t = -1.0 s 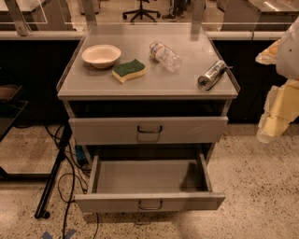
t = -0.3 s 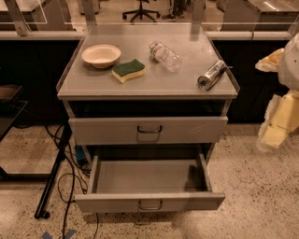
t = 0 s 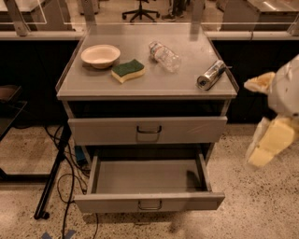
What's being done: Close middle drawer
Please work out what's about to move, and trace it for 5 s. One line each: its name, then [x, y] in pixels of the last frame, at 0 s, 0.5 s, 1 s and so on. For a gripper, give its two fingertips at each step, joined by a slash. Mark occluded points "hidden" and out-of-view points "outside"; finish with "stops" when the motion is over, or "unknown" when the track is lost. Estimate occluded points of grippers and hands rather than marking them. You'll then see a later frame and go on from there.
robot gripper: [245, 85]/[251, 167] [227, 130]/[228, 177] [220, 150]/[218, 179] [217, 157]/[215, 177] [214, 165]/[213, 174] [209, 171]/[208, 179] [204, 178]/[203, 184] [199, 184]/[199, 188] [195, 188]/[195, 192] [190, 195]/[189, 200] [185, 202]/[185, 206]

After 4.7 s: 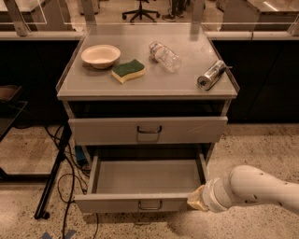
grey drawer with metal handle: [149, 180] [149, 180] [149, 180] [149, 180] [149, 180] [149, 177] [149, 174] [149, 163] [149, 162] [149, 162] [149, 160]
robot gripper: [188, 197]/[187, 202] [184, 204]/[183, 208] [180, 211]/[179, 215] [176, 214]/[176, 218] [176, 214]/[176, 218] [182, 203]/[175, 228] [187, 192]/[174, 237] [183, 183]/[174, 226] [178, 182]/[171, 214] [170, 178]/[167, 192] [169, 172]/[166, 186]

